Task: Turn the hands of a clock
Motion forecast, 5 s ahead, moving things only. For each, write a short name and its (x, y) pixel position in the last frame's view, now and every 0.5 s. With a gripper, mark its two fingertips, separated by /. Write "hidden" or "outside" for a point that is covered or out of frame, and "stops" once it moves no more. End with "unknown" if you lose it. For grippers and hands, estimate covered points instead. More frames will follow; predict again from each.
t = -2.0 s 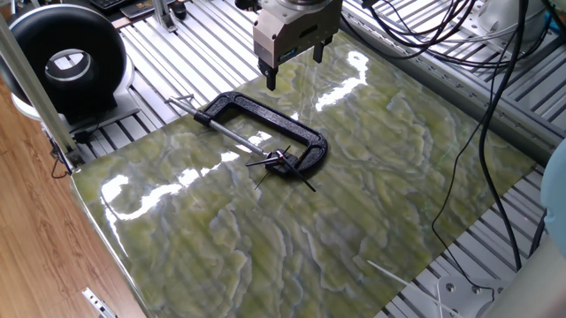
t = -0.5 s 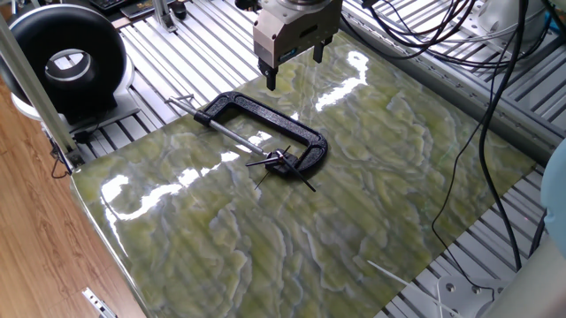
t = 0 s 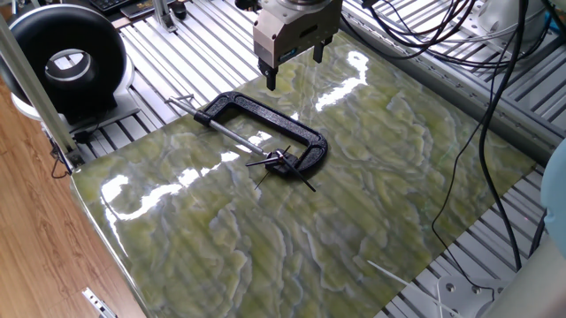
robot gripper: (272, 89)/(318, 62) (272, 89)/(318, 62) (270, 90)/(318, 64) (264, 91)/(315, 71) (264, 91)/(312, 73) (267, 90)/(307, 76) (272, 88)/(302, 78) (282, 86)/(292, 82) (284, 85)/(291, 82) stops

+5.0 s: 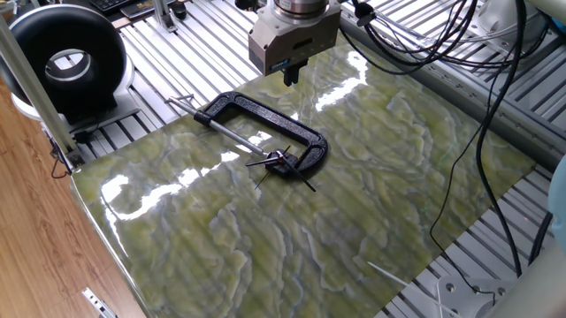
robot gripper: (288, 86)/(294, 83) (289, 86)/(295, 83) (287, 87)/(293, 85) (278, 84)/(284, 81) (269, 77)/(275, 75) (277, 96)/(283, 93) (290, 119)/(295, 116) (301, 140)/(306, 137) (310, 163)/(315, 158) (315, 175)/(320, 171) (317, 183)/(323, 179)

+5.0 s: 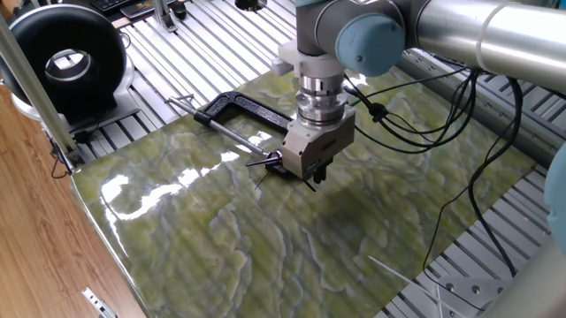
black clock minute hand: (296, 171) (296, 171) (295, 172) (293, 173) (290, 174) (286, 176) (280, 176) (272, 174) (266, 171) stops
robot gripper: (317, 183)/(323, 179) (317, 186)/(323, 183) (313, 189)/(319, 185) (308, 191)/(314, 188) (302, 193)/(308, 190) (295, 195)/(301, 192) (285, 195)/(291, 193) (272, 192)/(279, 189) (260, 190)/(266, 187) (254, 189)/(260, 186) (251, 188)/(257, 185)

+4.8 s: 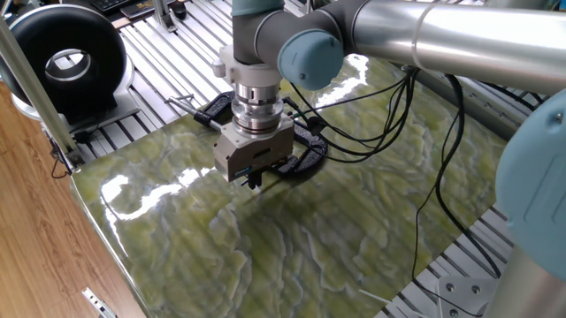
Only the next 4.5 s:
robot gripper: (252, 188)/(258, 185) (250, 187)/(256, 184) (248, 186)/(255, 183) (247, 184)/(253, 181) (245, 180)/(252, 178) (244, 176)/(250, 173) (241, 176)/(249, 173) (237, 175)/(244, 172) (234, 167)/(241, 164) (233, 148)/(240, 146)

